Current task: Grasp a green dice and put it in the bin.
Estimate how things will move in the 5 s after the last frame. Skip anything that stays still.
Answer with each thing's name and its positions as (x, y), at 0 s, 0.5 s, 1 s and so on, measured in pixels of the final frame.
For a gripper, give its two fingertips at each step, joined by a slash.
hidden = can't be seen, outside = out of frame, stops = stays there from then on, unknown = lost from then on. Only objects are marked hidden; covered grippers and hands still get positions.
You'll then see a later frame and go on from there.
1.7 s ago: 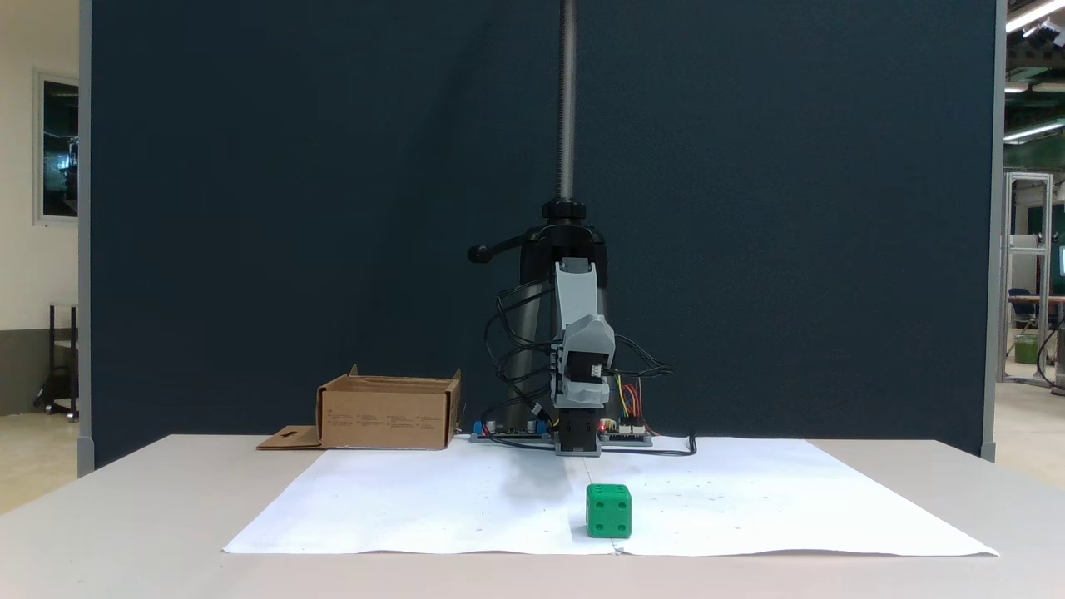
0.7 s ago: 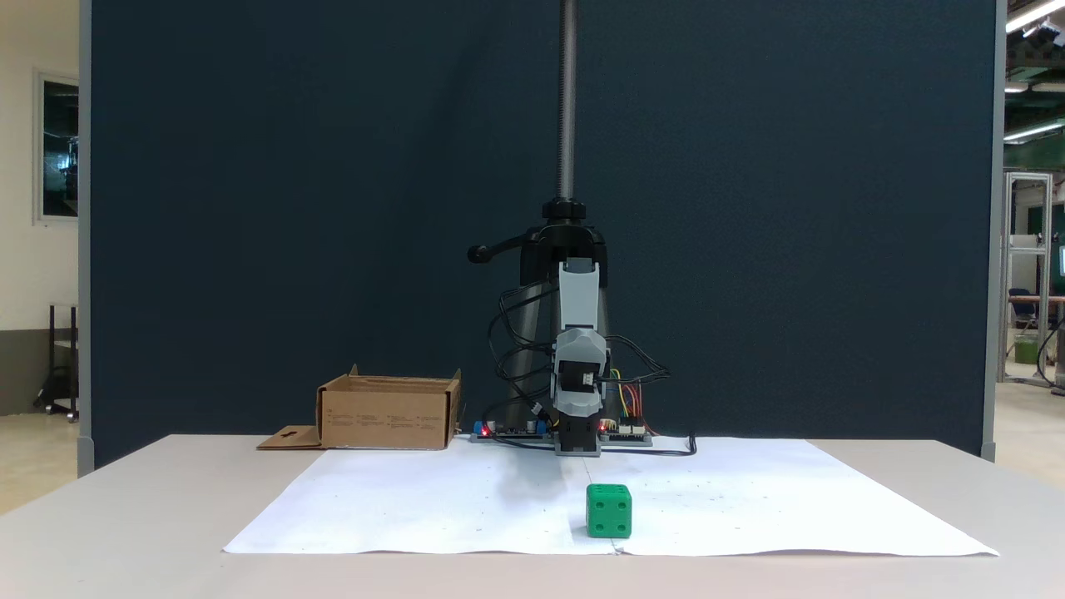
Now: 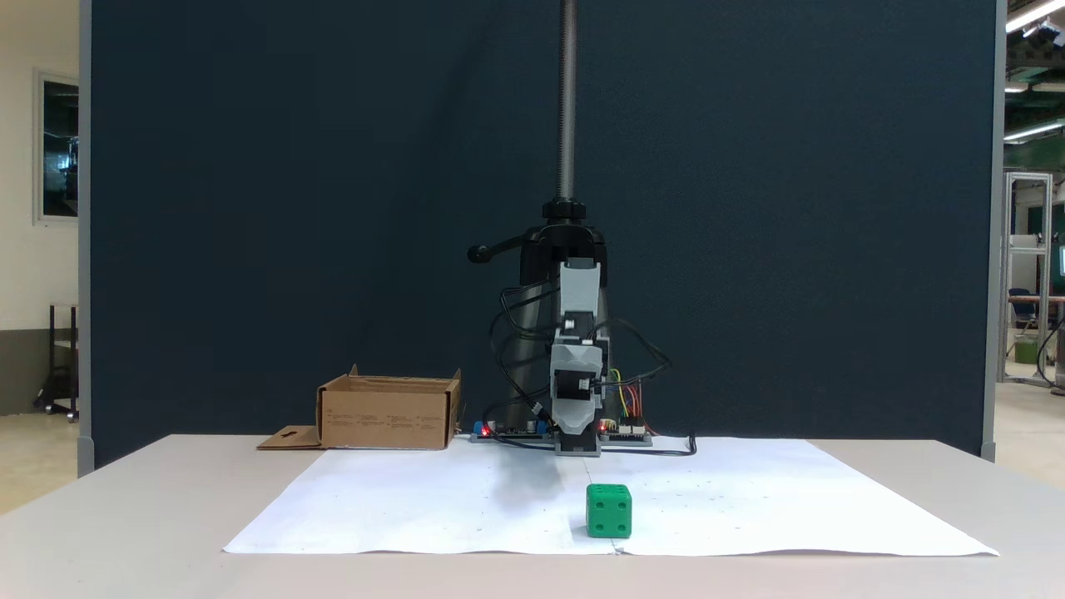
gripper: (579, 338)/(578, 390) (582, 404)/(580, 434) (588, 415)/(585, 436) (588, 391)/(586, 417) (602, 415)/(597, 425) (627, 472)/(621, 471) (645, 504)/(636, 498) (641, 522)/(633, 512) (630, 524)/(624, 513) (620, 532)/(617, 520) (619, 536)/(616, 526)

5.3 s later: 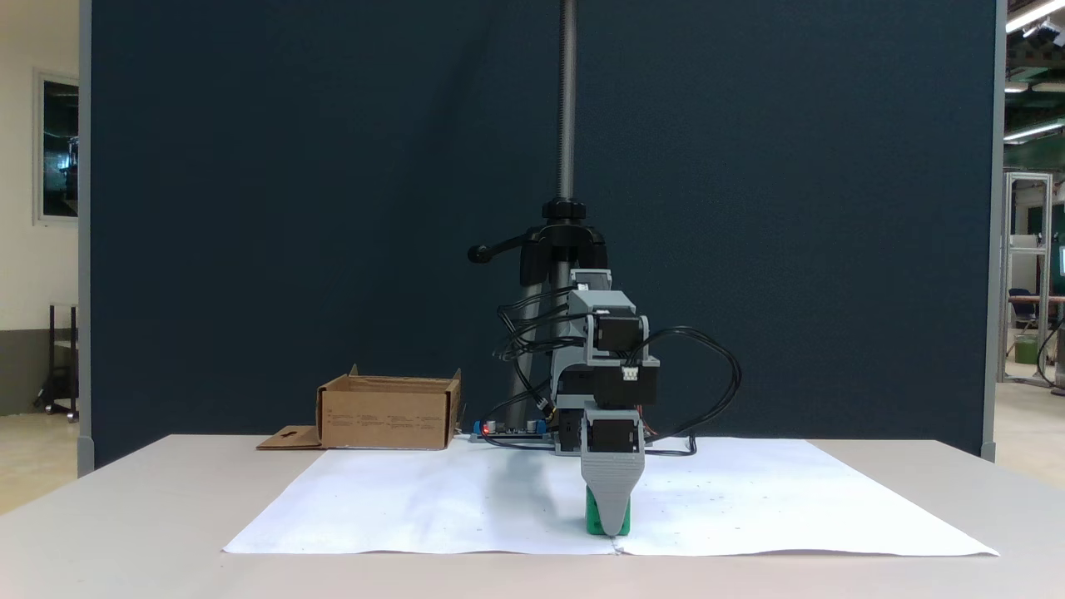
green dice: (609, 509) (607, 509) (606, 507) (549, 434) (460, 356) (404, 323) (383, 321) hidden hidden hidden hidden
gripper: (618, 543)/(616, 532) (611, 547)/(610, 536) (605, 546)/(605, 538) (572, 507)/(576, 505) (412, 330)/(431, 346) (333, 308)/(355, 321) (342, 311)/(362, 322) (354, 375)/(375, 379) (332, 389)/(374, 397) (295, 222)/(314, 261) (394, 173)/(409, 229)

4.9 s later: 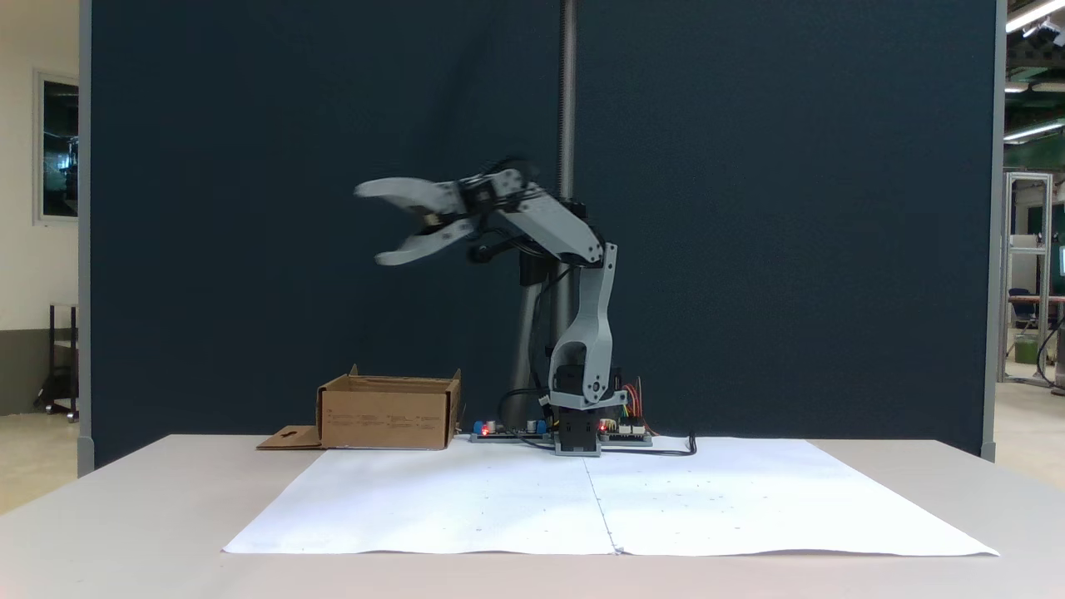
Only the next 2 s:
gripper: (357, 157)/(370, 212) (549, 328)/(554, 375) (575, 421)/(576, 459) (582, 375)/(581, 427) (584, 332)/(584, 388)

